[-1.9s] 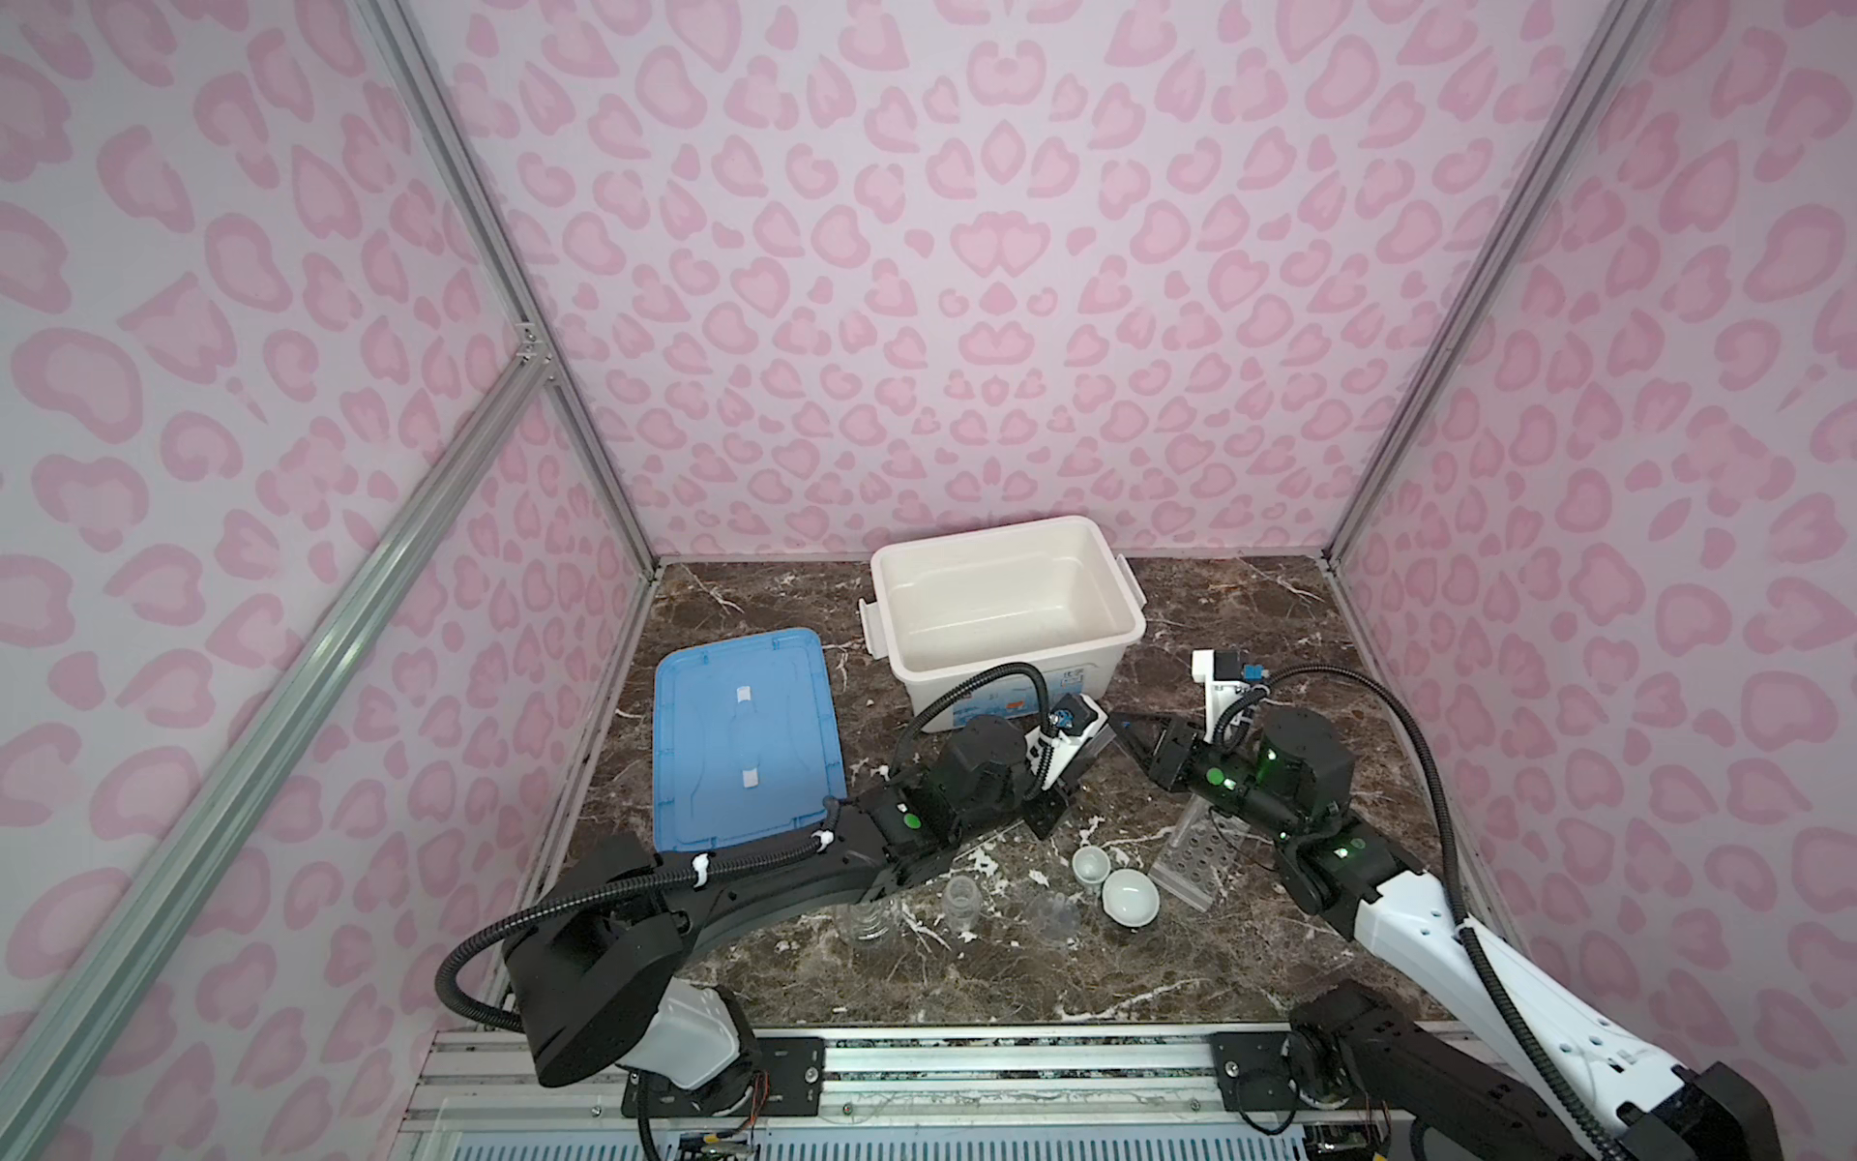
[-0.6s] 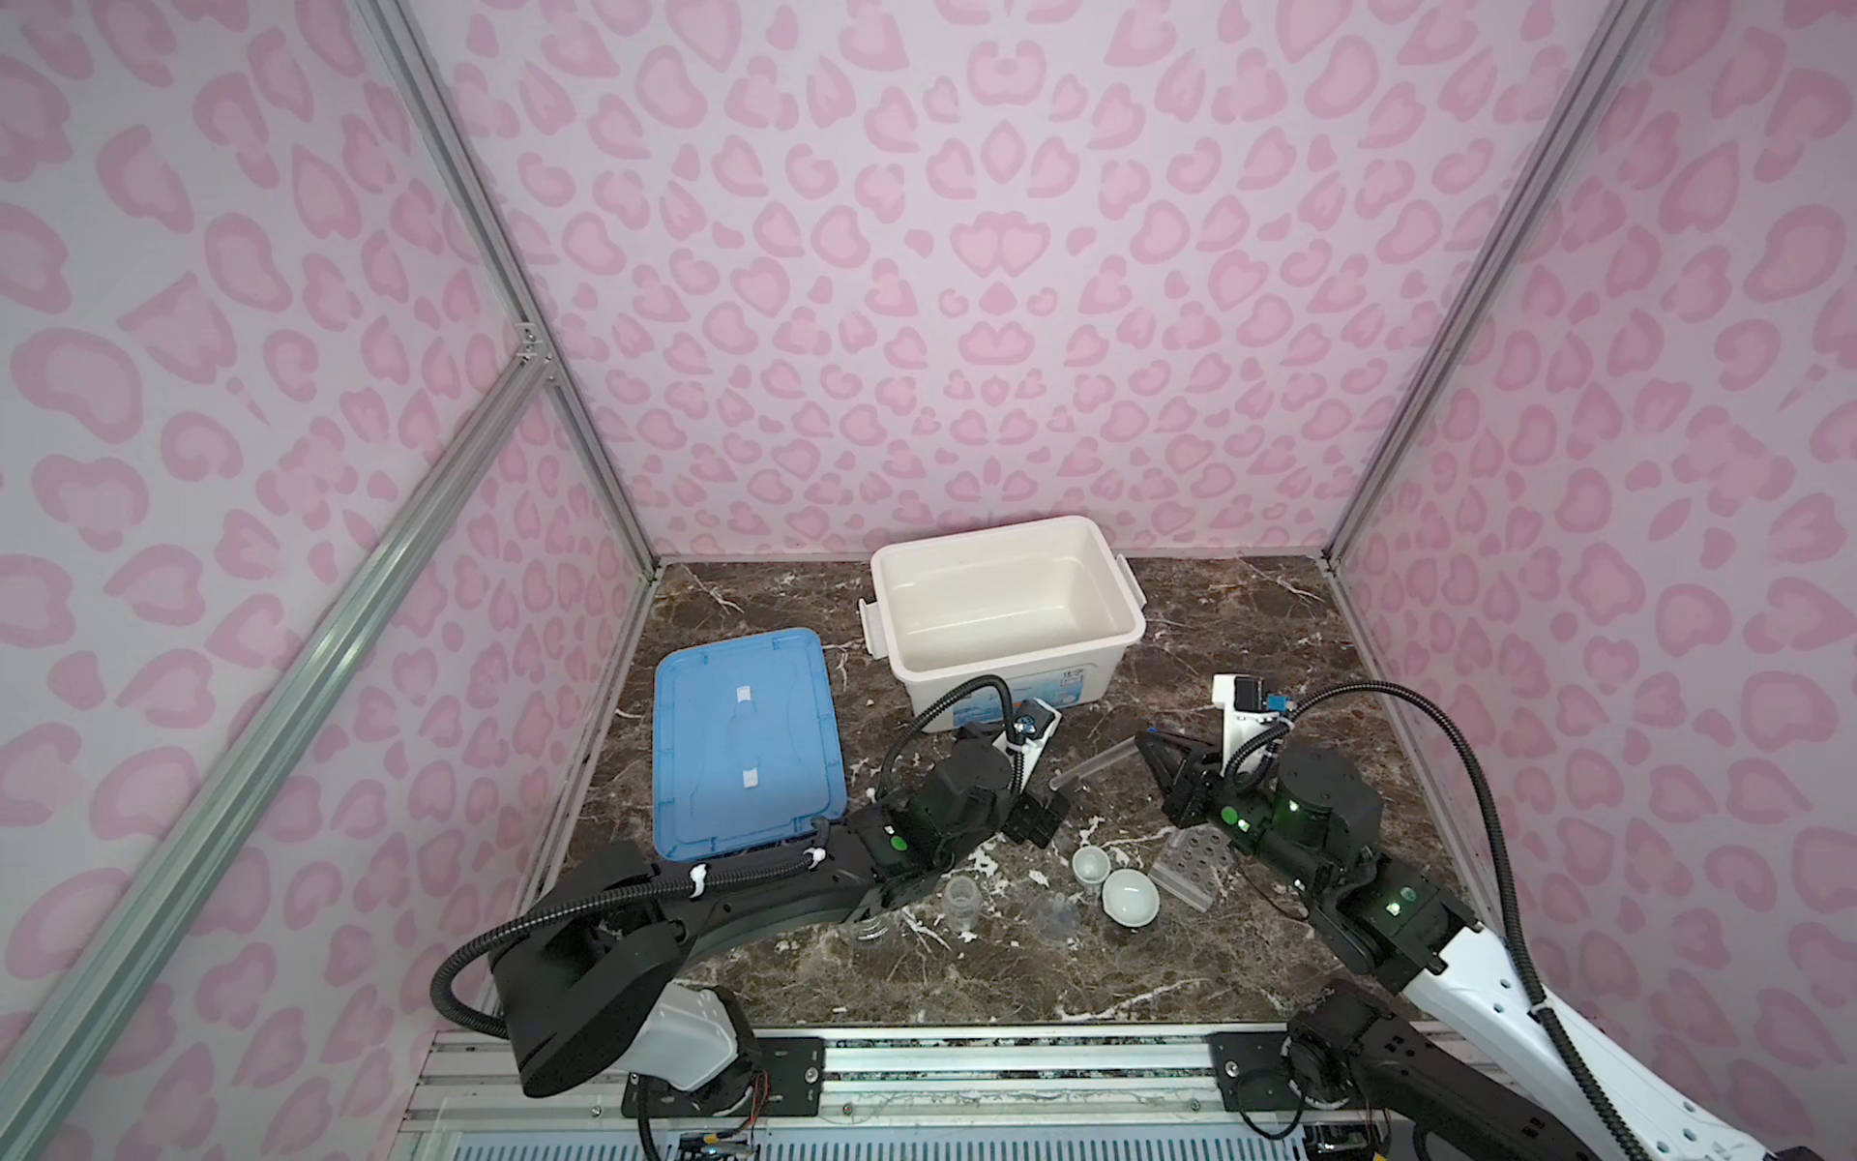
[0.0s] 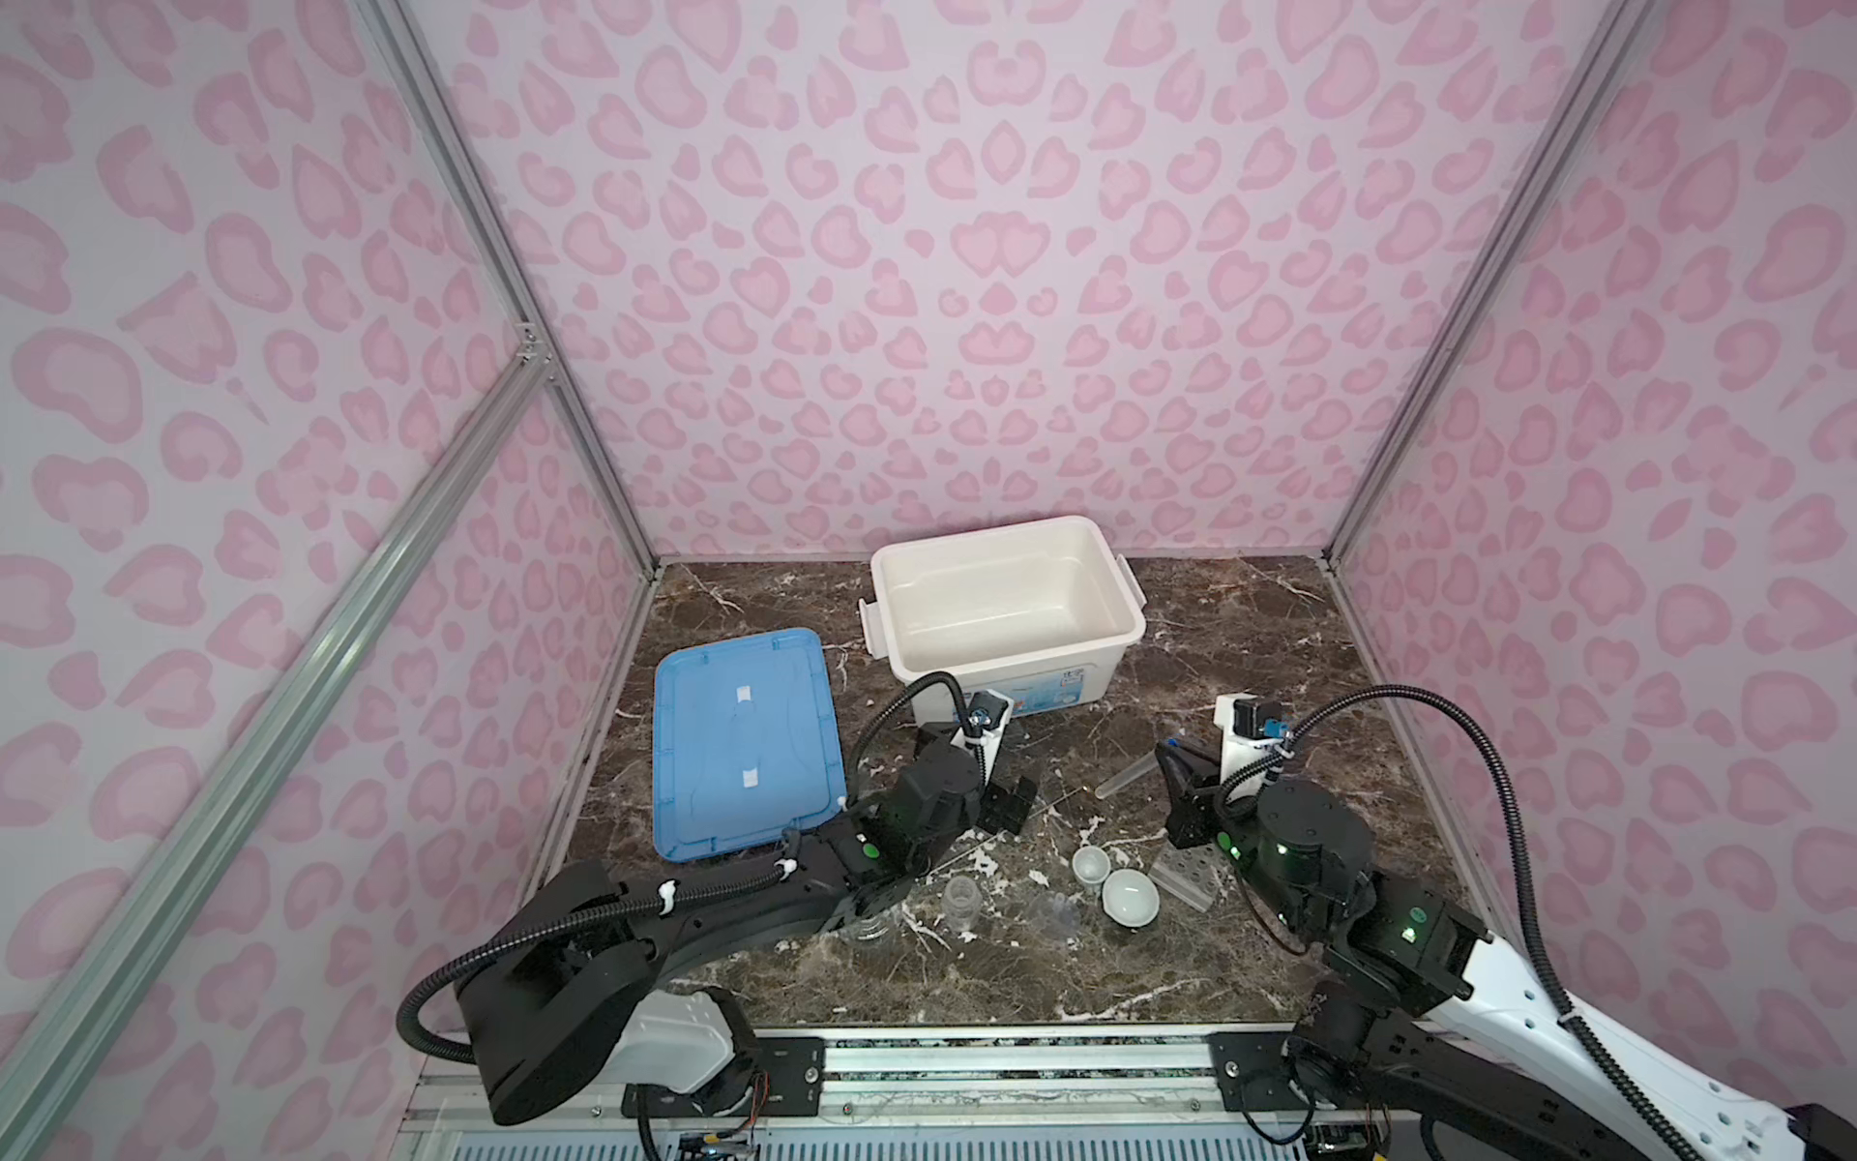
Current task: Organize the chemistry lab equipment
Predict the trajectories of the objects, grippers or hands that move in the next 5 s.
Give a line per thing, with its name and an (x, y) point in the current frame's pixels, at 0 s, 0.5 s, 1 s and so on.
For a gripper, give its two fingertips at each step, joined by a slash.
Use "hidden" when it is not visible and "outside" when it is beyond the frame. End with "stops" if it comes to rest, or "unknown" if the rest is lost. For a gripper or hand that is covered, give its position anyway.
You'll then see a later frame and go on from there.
test tube with blue cap: (1134, 769) (1150, 795) (1180, 816) (1187, 819) (1187, 820) (1187, 821) (1187, 824) (1187, 828) stops
robot's right gripper: (1159, 747)/(1168, 746) (1158, 780)/(1168, 777) (1192, 796)/(1202, 795) (1191, 805)/(1201, 804) (1187, 803)/(1197, 802) (1188, 802)/(1197, 801) (1192, 805)/(1201, 804) (1190, 812)/(1199, 811) (1192, 815)/(1201, 814) (1192, 816)/(1201, 815) (1175, 819)/(1209, 814)

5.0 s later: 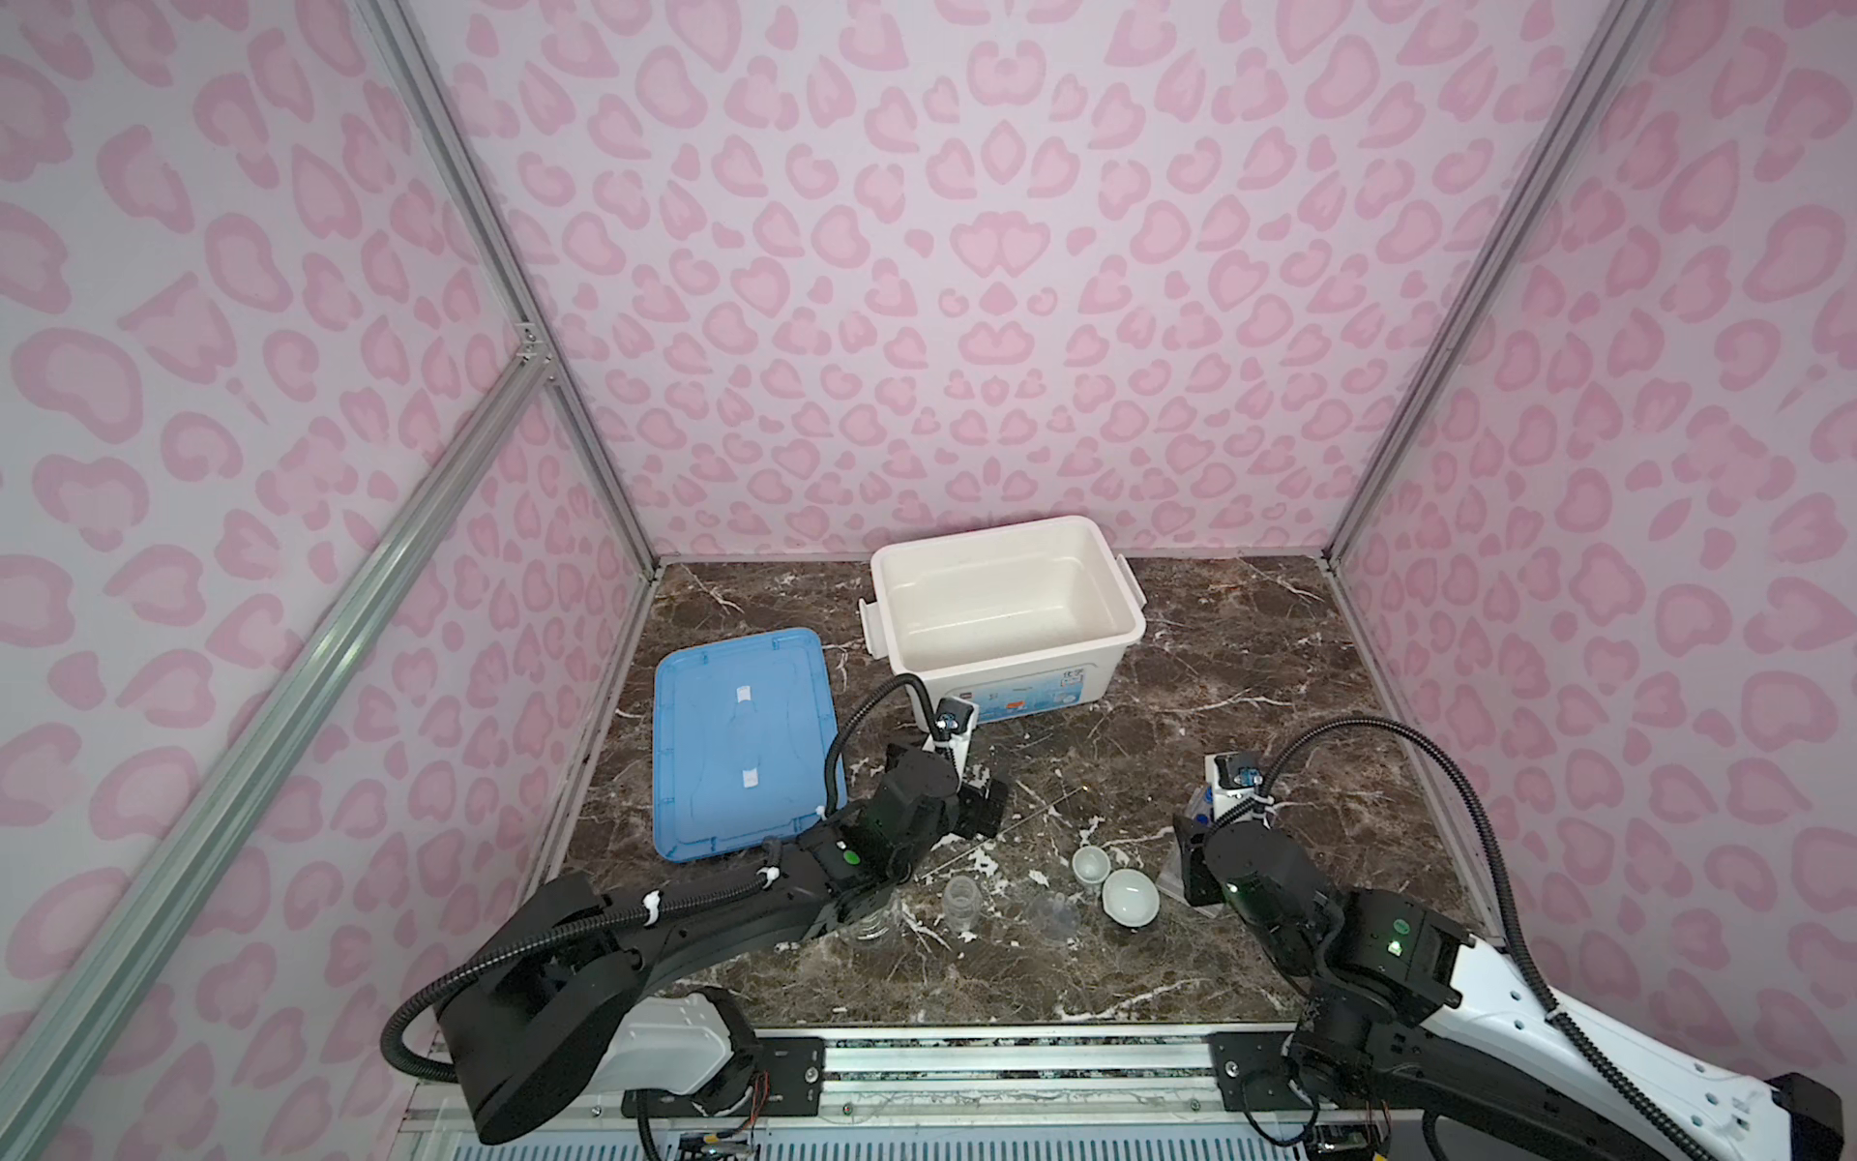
robot's left gripper: (937, 740)/(1007, 768) (918, 743)/(990, 768) (854, 782)/(933, 790) (813, 854)/(896, 851) (829, 888)/(882, 885) (837, 889)/(880, 887) (853, 885)/(876, 885) (855, 880)/(876, 879) (852, 851)/(872, 852) (864, 806)/(885, 807) (861, 734)/(882, 736)
robot's right gripper: (1175, 819)/(1209, 814) (1171, 806)/(1217, 800) (1162, 766)/(1216, 759) (1142, 738)/(1193, 730) (1126, 737)/(1175, 726) (1129, 735)/(1177, 726) (1132, 736)/(1178, 727) (1132, 737)/(1178, 728) (1127, 736)/(1173, 727) (1119, 728)/(1165, 719) (1118, 703)/(1164, 696)

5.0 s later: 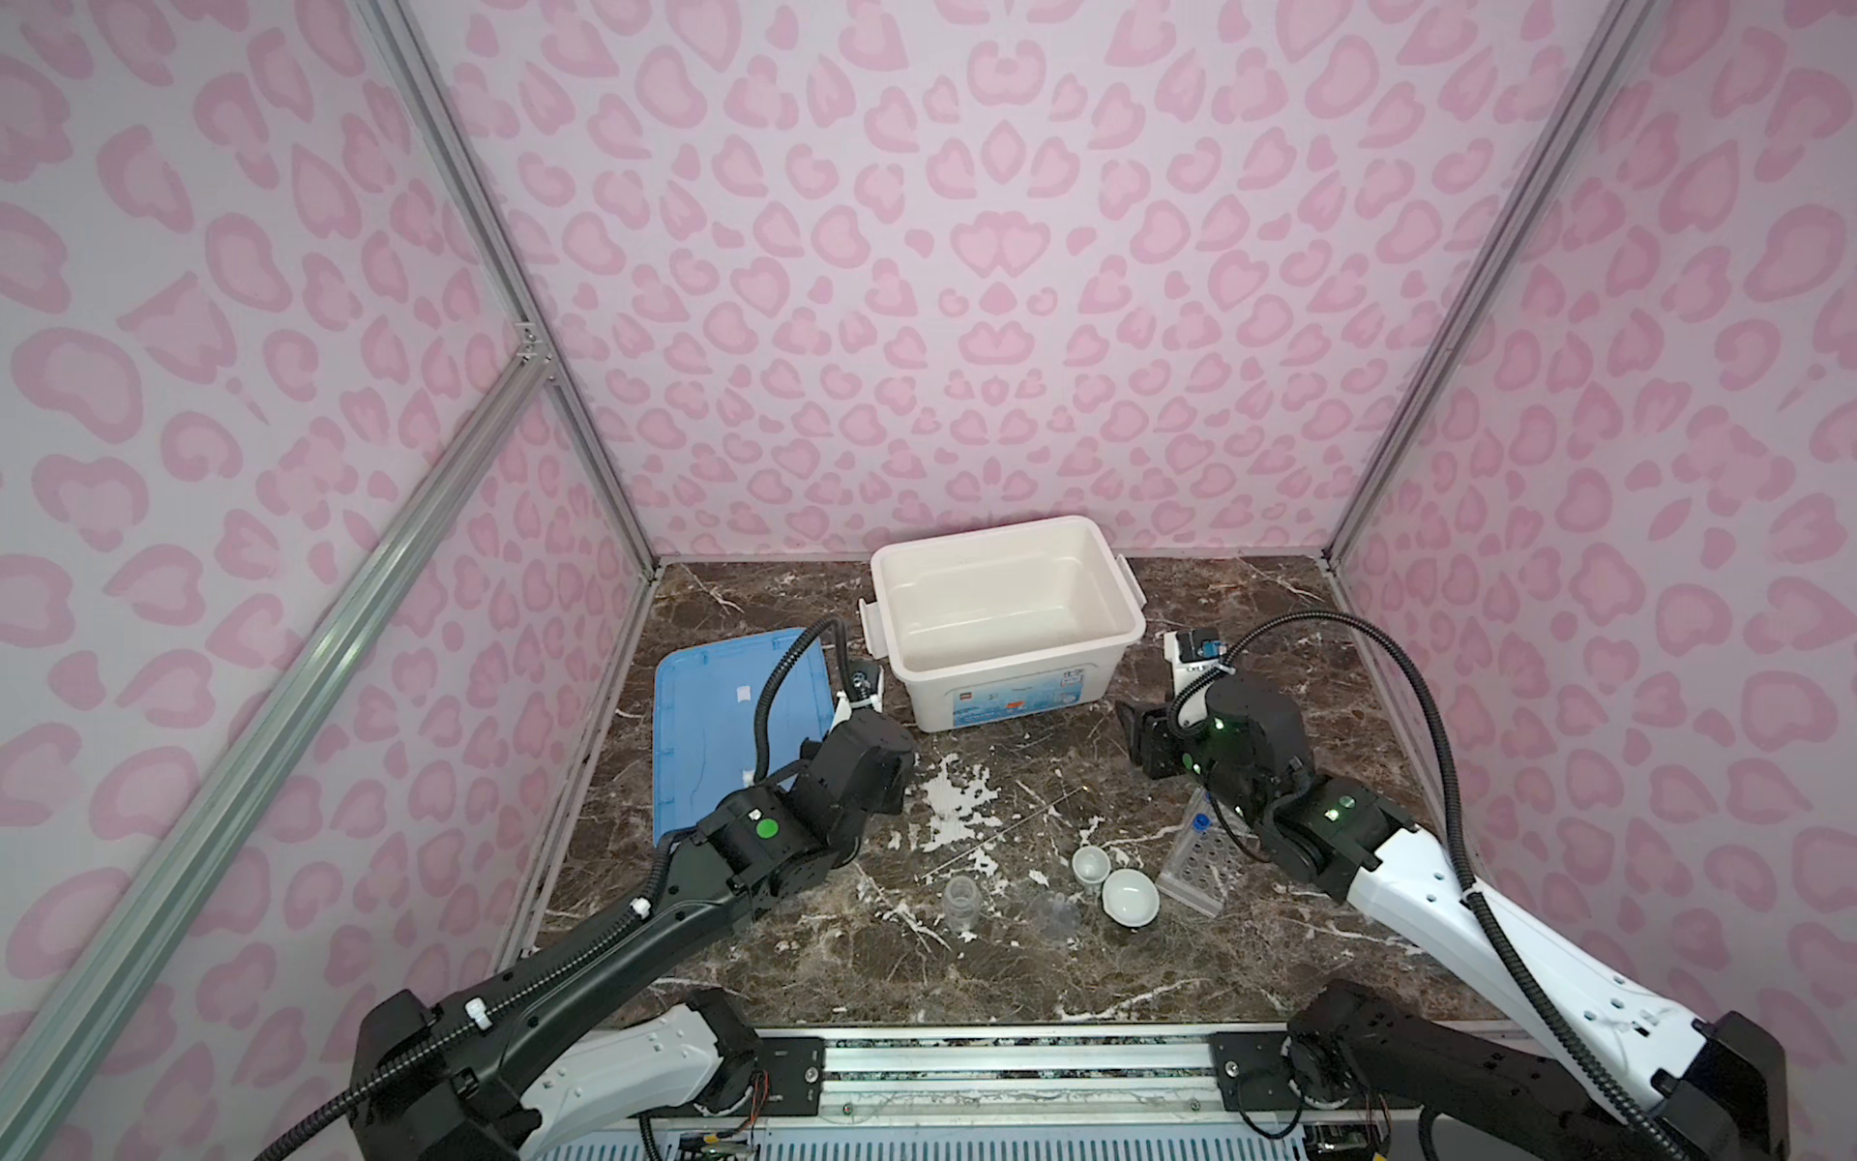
robot's left gripper: (861, 734)/(882, 737) (871, 649)/(892, 653) (928, 578)/(947, 583) (950, 584)/(967, 588) (957, 604)/(973, 609) (956, 624)/(971, 629) (956, 638)/(971, 643) (953, 646)/(967, 651) (943, 646)/(976, 657) (938, 606)/(994, 626) (914, 613)/(987, 642)

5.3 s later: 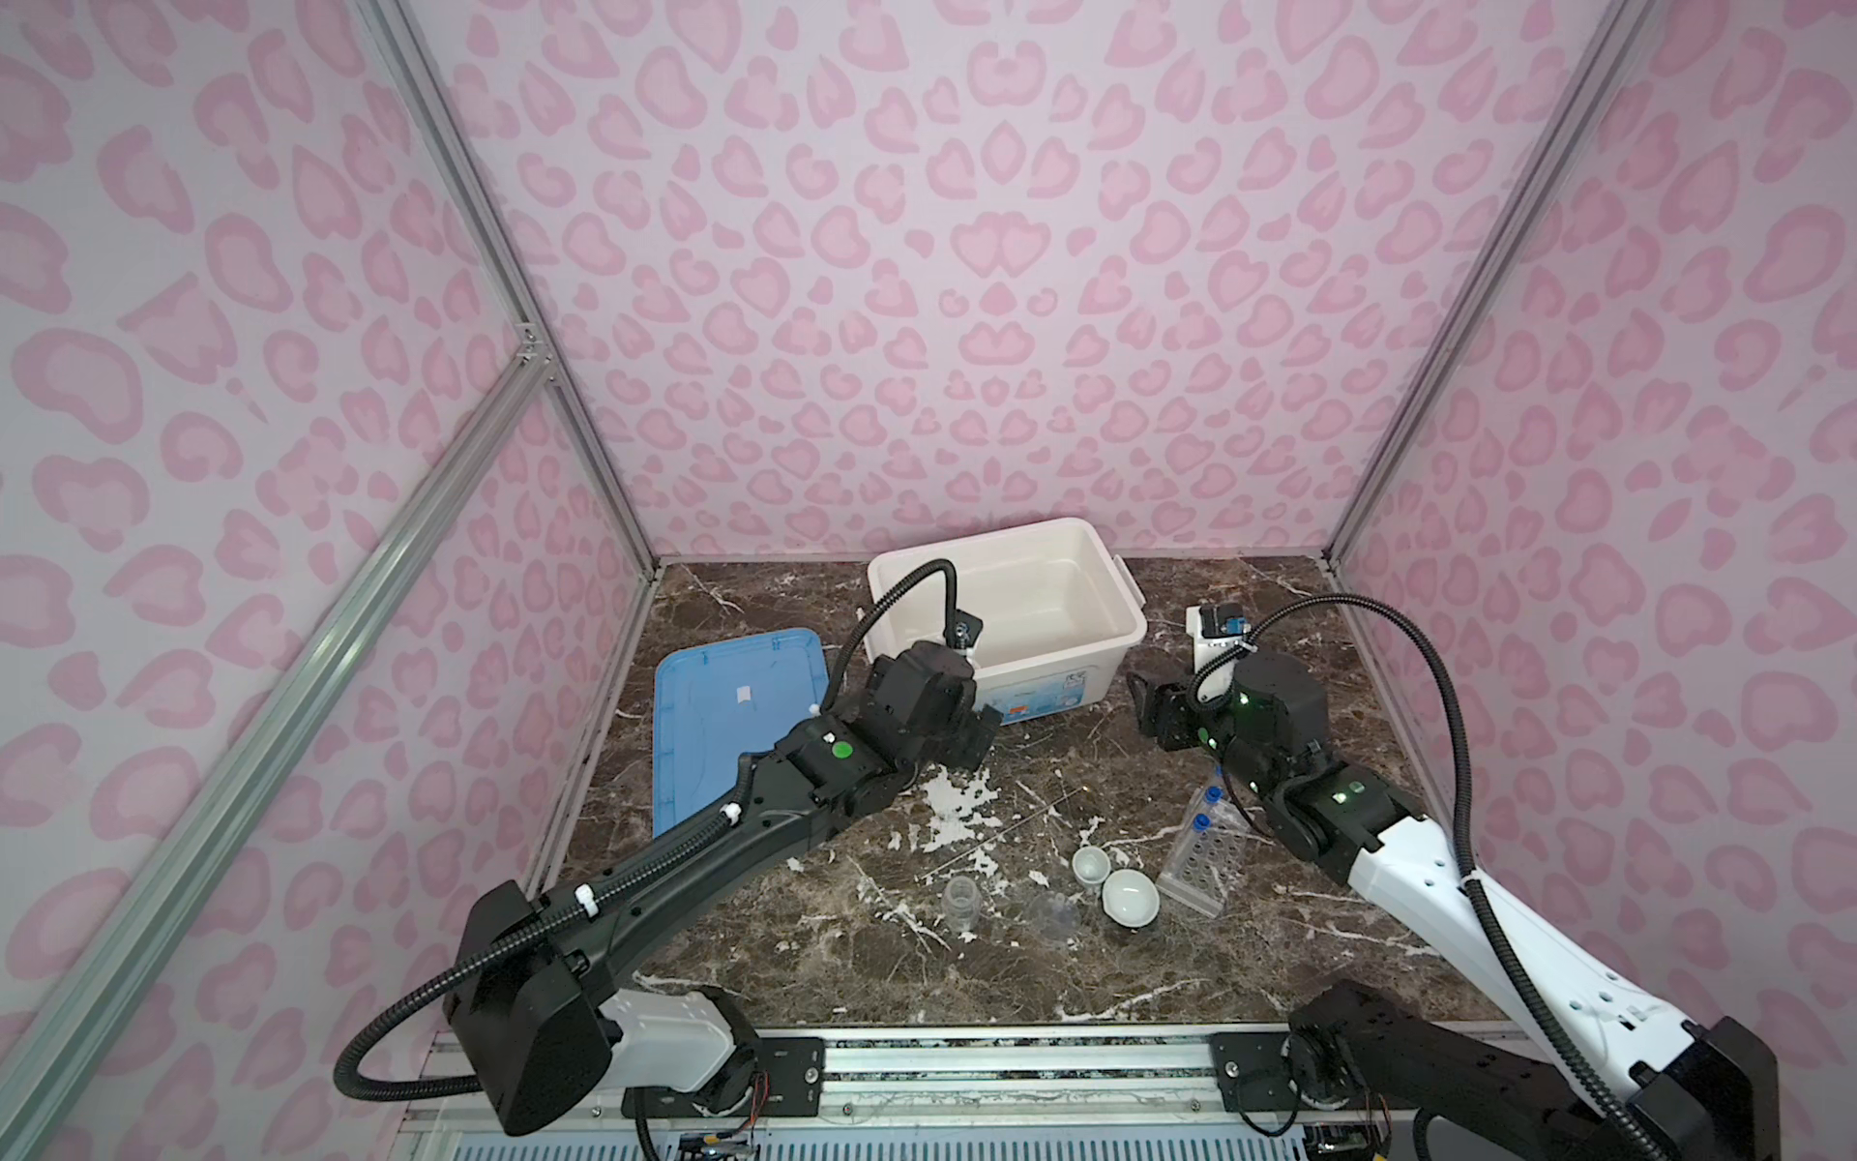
robot's left gripper: (911, 673)/(983, 709) (918, 792)/(981, 846) (935, 849)/(981, 891) (941, 864)/(978, 898) (944, 869)/(975, 899) (948, 875)/(971, 897) (949, 873)/(969, 892) (949, 861)/(968, 879) (962, 786)/(983, 801) (992, 764)/(1012, 777) (992, 774)/(1012, 787)

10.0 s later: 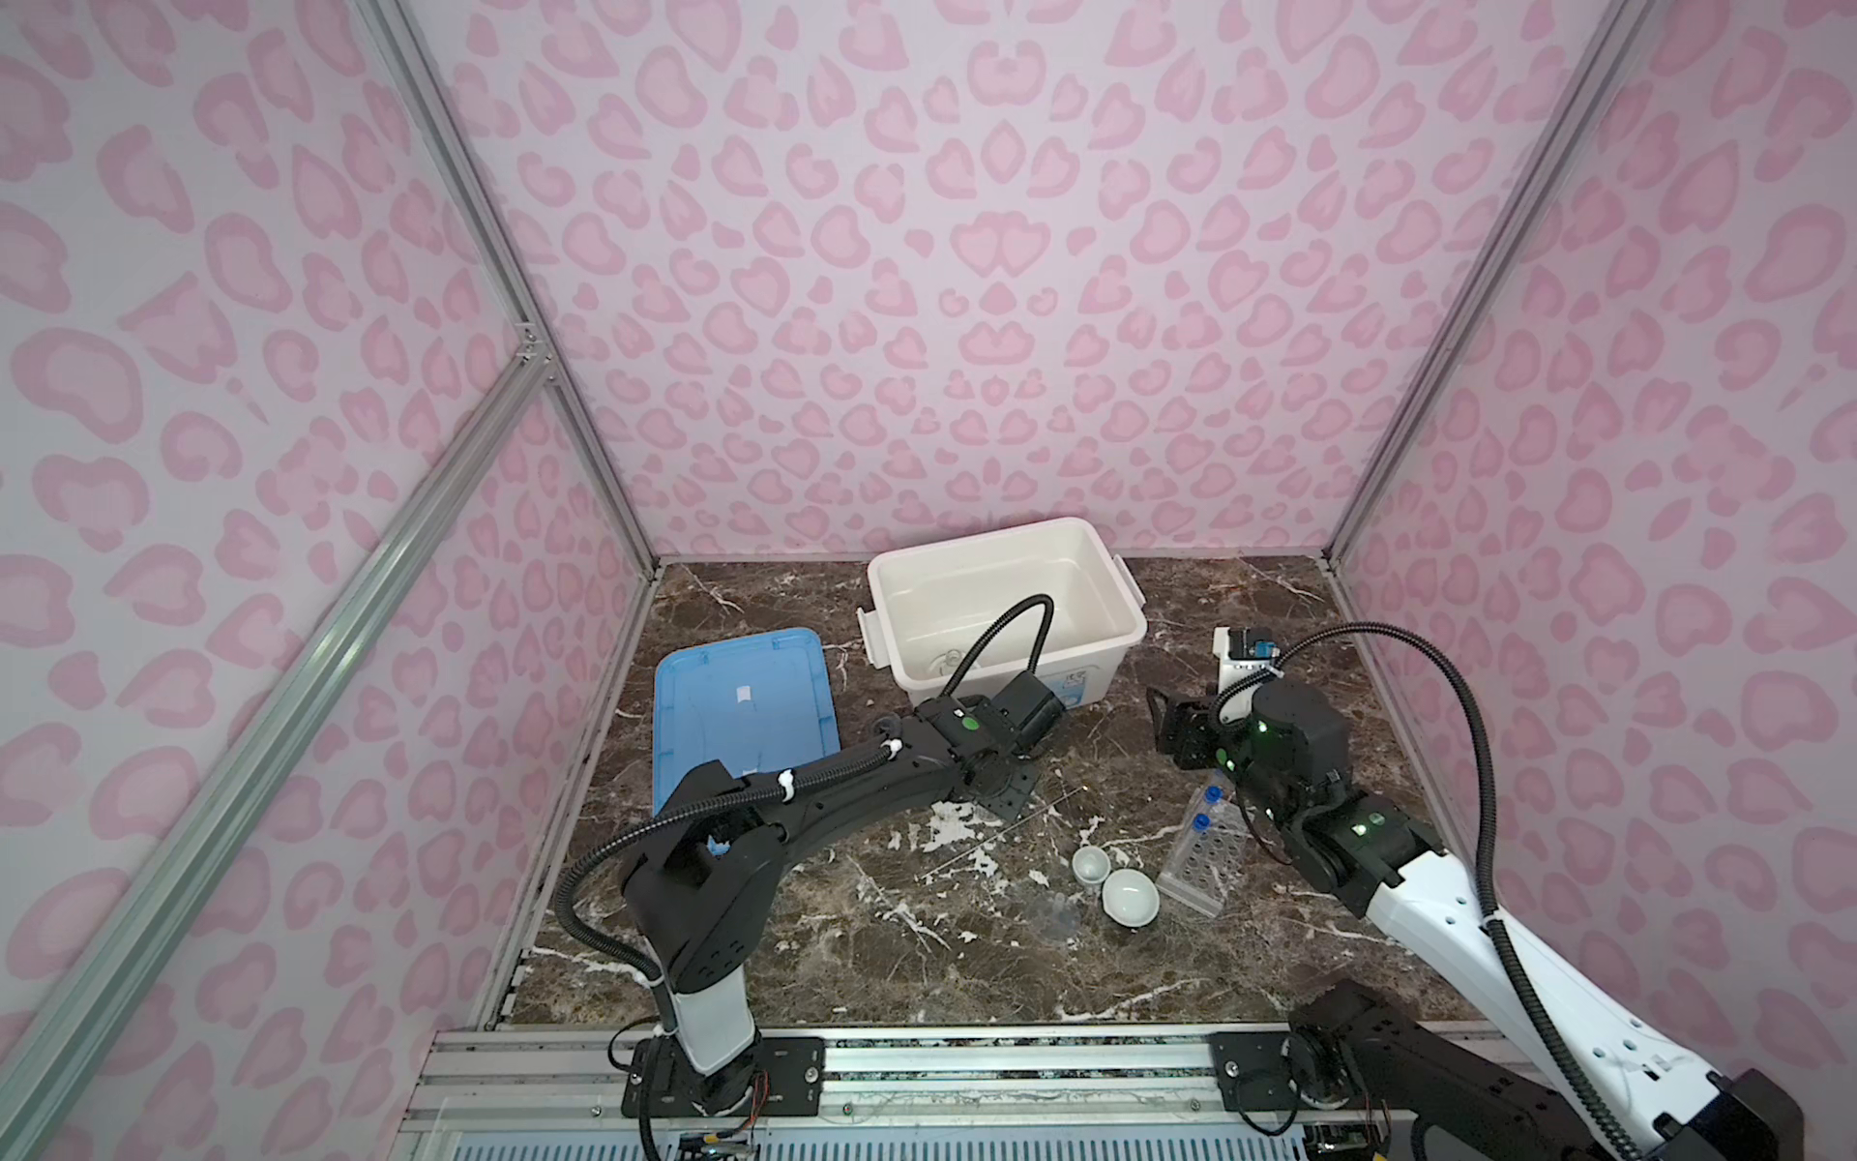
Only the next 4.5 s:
robot's left gripper: (986, 774)/(1008, 788) (994, 740)/(1018, 754) (968, 677)/(993, 691) (931, 608)/(957, 618) (928, 577)/(949, 585) (935, 565)/(954, 572) (940, 585)/(959, 591) (939, 595)/(958, 600) (944, 602)/(963, 607) (937, 611)/(956, 616)
robot's right gripper: (1150, 690)/(1205, 688) (1146, 686)/(1201, 684) (1142, 683)/(1196, 681) (1131, 672)/(1185, 669) (1116, 663)/(1169, 659) (1097, 649)/(1148, 645) stops

